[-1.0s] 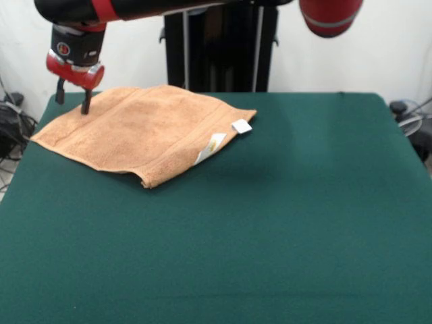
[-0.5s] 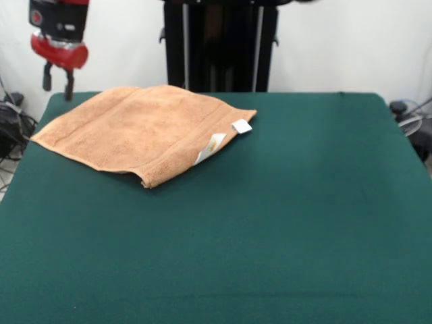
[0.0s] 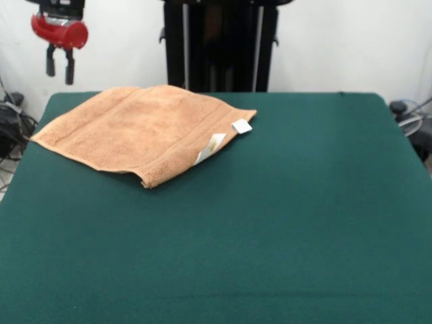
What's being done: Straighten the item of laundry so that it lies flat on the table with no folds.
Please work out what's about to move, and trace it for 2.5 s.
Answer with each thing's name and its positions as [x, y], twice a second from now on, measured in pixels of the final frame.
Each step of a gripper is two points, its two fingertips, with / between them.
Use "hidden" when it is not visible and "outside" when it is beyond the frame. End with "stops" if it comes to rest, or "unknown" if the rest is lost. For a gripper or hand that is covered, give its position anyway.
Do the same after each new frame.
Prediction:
gripper: [57, 73]/[71, 79] [97, 60]/[106, 65] [124, 49]/[126, 52] [122, 33]/[119, 34] [126, 32]/[120, 33] [132, 44]/[124, 45]

